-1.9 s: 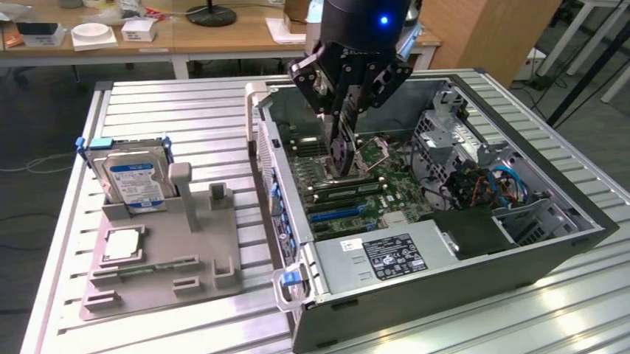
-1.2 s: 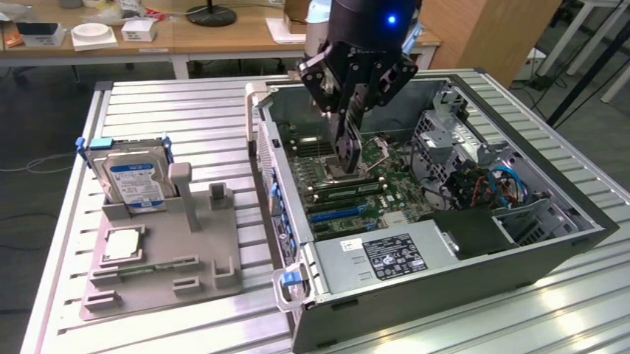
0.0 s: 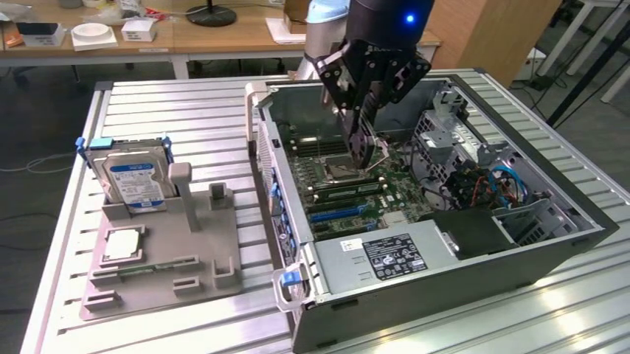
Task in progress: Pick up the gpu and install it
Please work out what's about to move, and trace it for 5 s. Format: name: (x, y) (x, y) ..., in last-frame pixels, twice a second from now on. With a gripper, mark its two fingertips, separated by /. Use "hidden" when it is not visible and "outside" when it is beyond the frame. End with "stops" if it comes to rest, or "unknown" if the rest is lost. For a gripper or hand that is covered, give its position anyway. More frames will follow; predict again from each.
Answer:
graphics card: (354, 127) (360, 126) (365, 124) (369, 121) (373, 120) (376, 119) (379, 118) (381, 117) (381, 115) stops
gripper: (363, 128)/(351, 130) (368, 127)/(357, 129) (373, 126)/(362, 127) (378, 125)/(367, 126) (382, 123)/(371, 125) (386, 122)/(375, 124) (389, 121)/(378, 123) (392, 120)/(382, 122) (395, 120)/(385, 121) (396, 119)/(385, 121) (392, 115)/(382, 116)

